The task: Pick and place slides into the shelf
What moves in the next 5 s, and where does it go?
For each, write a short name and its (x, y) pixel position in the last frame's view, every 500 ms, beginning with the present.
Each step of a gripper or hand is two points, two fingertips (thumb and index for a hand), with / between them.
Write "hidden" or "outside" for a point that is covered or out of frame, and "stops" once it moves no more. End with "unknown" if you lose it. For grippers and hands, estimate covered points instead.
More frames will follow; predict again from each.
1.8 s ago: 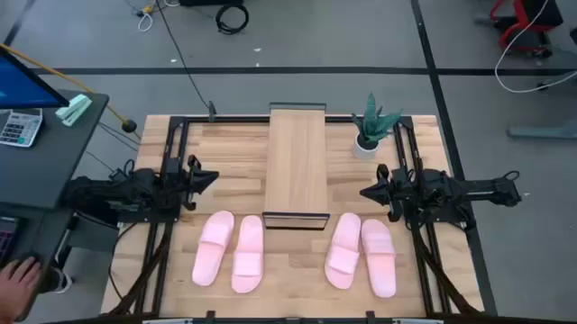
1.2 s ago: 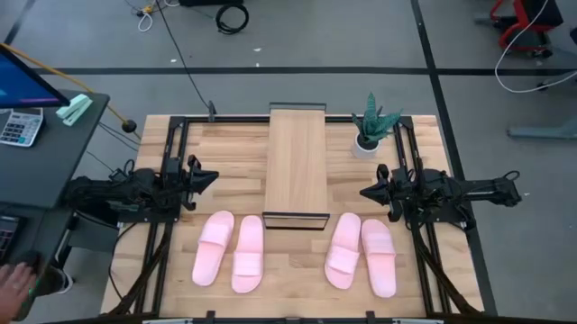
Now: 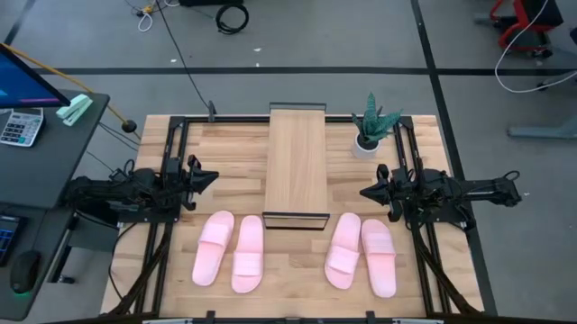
robot's left gripper: (219, 174)/(219, 175) (219, 174)/(219, 175) (219, 174)/(219, 175) (219, 174)/(219, 175) (219, 174)/(219, 175) (221, 176)/(221, 177) (221, 175)/(221, 176) (218, 165)/(218, 167) (214, 148)/(214, 152) (231, 141)/(232, 148) (237, 138)/(238, 144)
robot's right gripper: (360, 193)/(360, 192) (360, 193)/(360, 192) (360, 193)/(360, 192) (360, 193)/(360, 192) (360, 193)/(360, 192) (360, 193)/(360, 192) (361, 184)/(361, 184) (363, 174)/(362, 174) (375, 155)/(375, 155) (365, 145)/(365, 144) (358, 144)/(358, 143)

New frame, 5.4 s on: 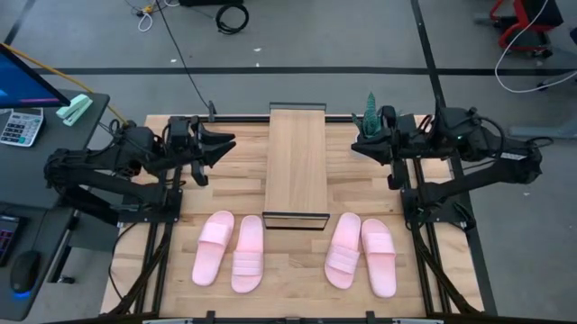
robot's left gripper: (236, 136)/(237, 142) (239, 134)/(241, 145) (240, 137)/(243, 151) (232, 175)/(236, 186) (237, 190)/(240, 199) (238, 191)/(241, 200) (238, 192)/(240, 200) (210, 211)/(211, 221) (217, 213)/(217, 220) (221, 216)/(222, 224) (220, 232)/(221, 238)
robot's right gripper: (351, 148)/(350, 146) (348, 152)/(348, 150) (348, 156)/(347, 148) (348, 162)/(347, 154) (354, 174)/(353, 167) (365, 211)/(363, 205) (368, 222)/(367, 216) (362, 219)/(360, 214) (358, 219)/(357, 213) (356, 218)/(354, 213) (353, 219)/(352, 213)

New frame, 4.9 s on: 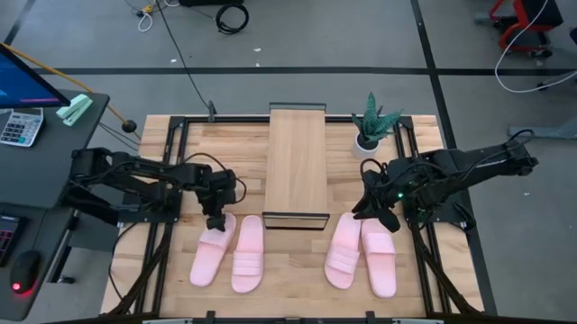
pink slide sandal: (213, 249) (208, 258) (203, 267) (207, 244) (214, 212) (220, 180) (234, 157) (248, 137) (254, 121) (261, 129) (265, 128)
robot's left gripper: (222, 227)/(223, 234) (216, 240)/(217, 244) (209, 251)/(208, 252) (210, 254)/(210, 255) (205, 233)/(205, 234) (218, 181)/(218, 181) (232, 150)/(232, 151) (251, 134)/(251, 135) (251, 117)/(250, 118) (259, 126)/(259, 126) (268, 123)/(267, 124)
robot's right gripper: (353, 219)/(352, 213) (352, 218)/(351, 212) (351, 215)/(350, 209) (350, 214)/(349, 209) (349, 211)/(348, 205) (346, 208)/(346, 202) (342, 202)/(342, 196) (340, 196)/(340, 191) (338, 184)/(339, 178) (337, 174)/(338, 168) (337, 174)/(338, 168)

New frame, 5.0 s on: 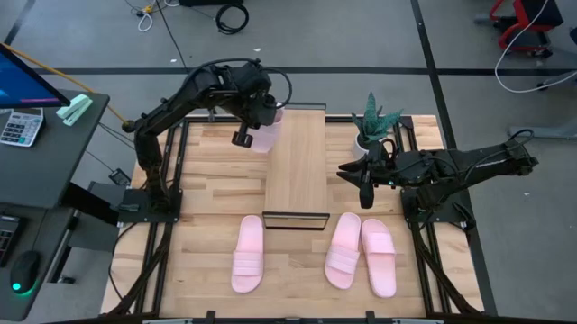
pink slide sandal: (265, 128) (272, 126) (279, 124) (276, 126) (269, 129) (262, 130) (265, 125) (271, 123) (280, 123) (286, 122) (289, 122)
human hand: outside outside outside outside outside outside outside outside (245, 317)/(255, 322) (253, 311)/(267, 321) (261, 305)/(282, 321)
robot's left gripper: (268, 123)/(267, 124) (274, 121)/(273, 121) (277, 123)/(277, 124) (275, 141)/(275, 141) (259, 125)/(259, 125) (261, 128)/(261, 129) (264, 121)/(264, 121) (275, 120)/(275, 120) (289, 127)/(289, 127) (298, 122)/(298, 122) (303, 121)/(302, 122)

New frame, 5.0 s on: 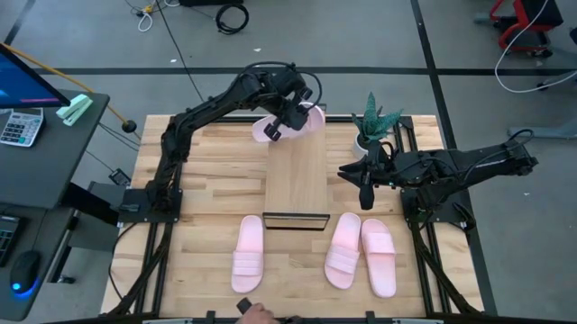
human hand: (261, 305)/(281, 321) (265, 299)/(296, 319) (267, 295)/(299, 315) (270, 292)/(302, 311) (272, 292)/(305, 311) (274, 293)/(306, 313) (274, 294)/(307, 315) (276, 293)/(309, 313) (273, 291)/(308, 308) (270, 289)/(307, 299) (267, 286)/(306, 290)
robot's left gripper: (302, 121)/(302, 122) (306, 120)/(306, 120) (309, 118)/(309, 118) (310, 117)/(310, 118) (313, 118)/(312, 119) (314, 120)/(313, 121) (314, 121)/(313, 122) (316, 124)/(315, 125) (316, 121)/(314, 123) (318, 113)/(315, 120) (310, 89)/(308, 100)

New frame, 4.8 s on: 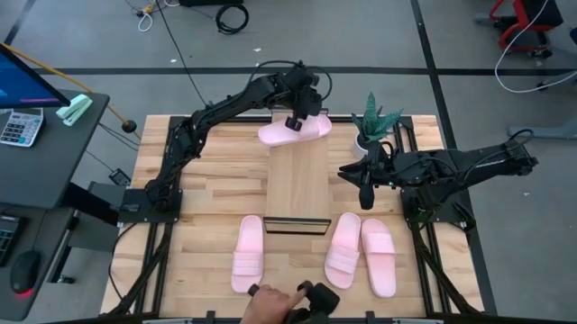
robot's left gripper: (317, 100)/(314, 109) (295, 100)/(295, 110) (277, 142)/(278, 149) (278, 147)/(279, 153) (280, 140)/(281, 146) (283, 136)/(284, 140) (287, 132)/(287, 136) (267, 132)/(267, 136) (249, 117)/(250, 119) (253, 122)/(253, 124) (258, 123)/(259, 126)

